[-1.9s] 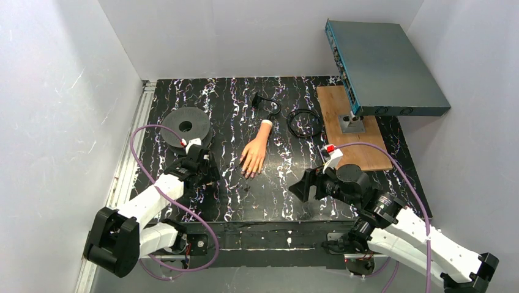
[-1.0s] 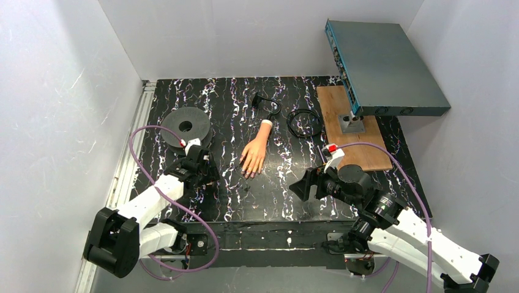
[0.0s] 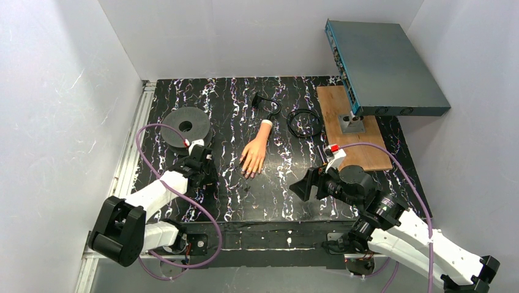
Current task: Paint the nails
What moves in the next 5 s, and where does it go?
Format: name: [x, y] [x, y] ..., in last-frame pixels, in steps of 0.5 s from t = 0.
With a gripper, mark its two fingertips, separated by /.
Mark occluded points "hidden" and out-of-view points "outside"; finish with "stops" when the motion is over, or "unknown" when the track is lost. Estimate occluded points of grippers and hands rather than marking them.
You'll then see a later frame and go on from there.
clear nail polish bottle: [209, 184] [209, 183] [209, 182] [209, 181] [209, 179] [214, 174] [219, 171] [223, 171] [226, 172] stops
robot's left gripper: [204, 180]/[214, 177] [205, 176]/[212, 174] [205, 175]/[212, 174] [206, 173]/[210, 173] [206, 174]/[209, 173] [212, 167]/[215, 165] [216, 166]/[219, 164] [219, 167]/[221, 165] [221, 167]/[223, 165] [218, 167]/[220, 163] [220, 173]/[232, 155]
robot's right gripper: [290, 186]/[308, 180] [290, 186]/[308, 181] [290, 187]/[308, 181] [290, 187]/[308, 181] [290, 187]/[307, 181] [273, 193]/[286, 177] [248, 192]/[258, 170] [226, 178]/[235, 156] [221, 178]/[227, 161] [223, 170]/[225, 165] [225, 172]/[227, 166]

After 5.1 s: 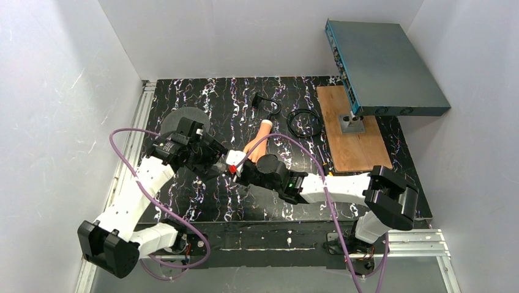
clear nail polish bottle: [228, 170] [232, 172] [247, 178] [256, 181] [260, 181] [262, 180] [263, 180] [265, 178] [267, 163] [271, 165] [277, 175]
white polish brush cap: [220, 166] [224, 167] [241, 171] [251, 173] [255, 171] [257, 170] [258, 170] [258, 169] [261, 152] [265, 154] [275, 165]
robot's left gripper: [220, 173]/[231, 156] [220, 163]/[235, 148] [227, 143]/[239, 151] [244, 146]/[244, 165] [253, 158]/[251, 176] [259, 166]/[257, 179] [262, 167]/[261, 176] [263, 172]/[263, 173] [267, 152]/[267, 153] [265, 152]/[270, 171] [267, 156]/[264, 176]
robot's right gripper: [224, 171]/[227, 166] [231, 175]/[234, 170] [248, 183]/[249, 177] [259, 187]/[259, 182] [261, 185]/[261, 180] [262, 183]/[262, 178] [262, 184]/[262, 179] [262, 184]/[262, 179] [265, 165]/[267, 160] [269, 171]/[271, 166] [279, 180]/[279, 175]

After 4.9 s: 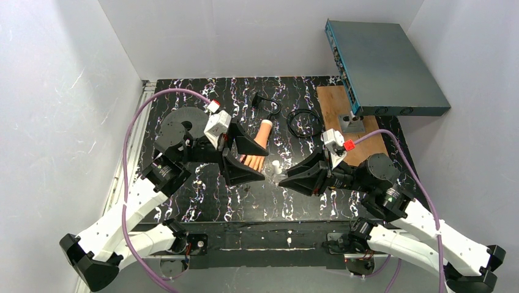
clear nail polish bottle: [277, 176] [275, 173] [274, 170] [275, 161] [274, 142] [280, 143] [280, 161] [275, 168] [273, 165] [273, 154] [273, 143]
white polish brush cap: [276, 165] [273, 162] [269, 159] [270, 150] [269, 130] [275, 132] [277, 150] [270, 158] [268, 155] [268, 143] [268, 132]
robot's left gripper: [268, 155]/[265, 175] [272, 152]/[269, 168] [276, 158]/[275, 164] [277, 152]/[277, 154] [276, 128]/[277, 130] [272, 130]/[283, 148] [271, 141]/[273, 164] [273, 151]/[273, 165] [273, 154]/[273, 156] [268, 127]/[269, 128] [256, 125]/[270, 141]
robot's right gripper: [279, 181]/[279, 175] [276, 178]/[276, 172] [272, 176]/[272, 170] [271, 166]/[273, 160] [272, 142]/[275, 138] [280, 149]/[283, 144] [276, 170]/[277, 163] [272, 174]/[272, 167] [270, 168]/[271, 162] [265, 141]/[269, 136] [271, 146]/[274, 140]

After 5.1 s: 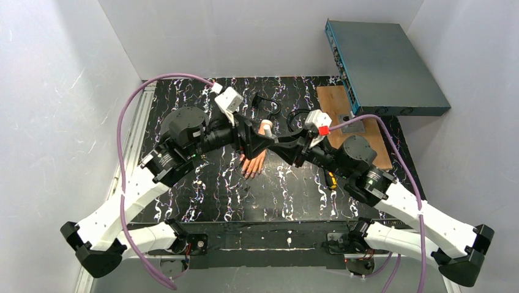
clear nail polish bottle: [272, 140] [273, 155] [274, 169] [273, 167] [274, 153] [274, 137] [276, 150] [274, 161] [273, 153] [272, 142] [272, 135]
white polish brush cap: [268, 129] [268, 145] [269, 158] [269, 156] [269, 142] [269, 125] [274, 139] [269, 149] [267, 141] [266, 130] [266, 124]
robot's left gripper: [258, 124]/[273, 138] [261, 141]/[265, 163] [273, 151]/[272, 164] [272, 159]/[272, 160] [269, 126]/[269, 127] [260, 118]/[275, 131] [258, 137]/[264, 158] [272, 150]/[272, 157] [270, 142]/[271, 143] [265, 122]/[268, 125] [259, 127]/[271, 144]
robot's right gripper: [269, 144]/[272, 138] [275, 168]/[276, 161] [272, 174]/[272, 168] [271, 172]/[271, 165] [267, 140]/[270, 135] [269, 135]/[273, 130] [274, 158]/[276, 152] [270, 167]/[270, 160] [266, 154]/[268, 147] [263, 135]/[267, 130] [273, 141]/[277, 136]

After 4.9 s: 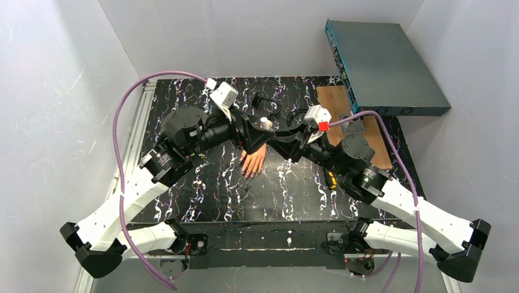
clear nail polish bottle: [271, 133] [278, 150] [272, 159] [269, 160] [269, 155] [272, 144] [274, 133] [274, 151] [273, 171] [273, 178] [271, 182]
white polish brush cap: [264, 121] [277, 138] [266, 148] [263, 149] [264, 144] [267, 132] [271, 121] [271, 139] [268, 161] [266, 168] [263, 173]
robot's left gripper: [259, 119]/[273, 133] [253, 138]/[259, 159] [270, 149]/[271, 163] [270, 149]/[271, 158] [271, 152]/[271, 154] [268, 130]/[269, 131] [268, 122]/[270, 123] [260, 127]/[272, 141] [259, 144]/[262, 164] [265, 159]/[265, 172] [263, 166]/[263, 176]
robot's right gripper: [266, 137]/[269, 132] [277, 155]/[279, 149] [267, 165]/[268, 159] [264, 165]/[265, 159] [265, 165]/[265, 159] [264, 143]/[267, 138] [265, 135]/[269, 131] [274, 137]/[277, 132] [275, 169]/[276, 163] [273, 179]/[274, 173] [273, 186]/[273, 180]

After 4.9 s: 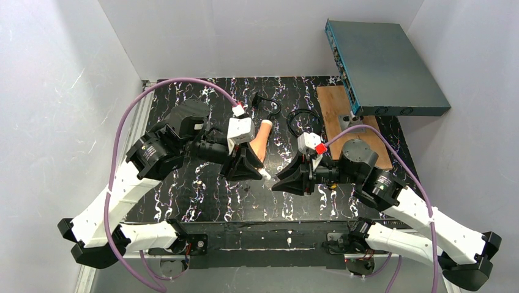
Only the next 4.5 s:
clear nail polish bottle: [272, 182] [270, 183] [270, 181] [274, 167] [274, 162] [273, 162] [275, 164] [280, 167] [285, 171] [283, 172]
robot's left gripper: [263, 169]/[262, 176] [264, 173]/[264, 178] [265, 174]/[265, 177] [271, 157]/[272, 159] [268, 151]/[270, 153] [264, 147]/[266, 148] [255, 137]/[257, 139] [238, 139]/[241, 140] [233, 147]/[235, 147] [234, 147]/[236, 147]
robot's right gripper: [272, 187]/[272, 180] [269, 186]/[269, 180] [268, 187]/[269, 180] [273, 170]/[276, 165] [273, 165]/[276, 160] [273, 166]/[275, 160] [275, 167]/[277, 162] [282, 173]/[284, 168] [285, 177]/[287, 172] [284, 178]/[287, 173]

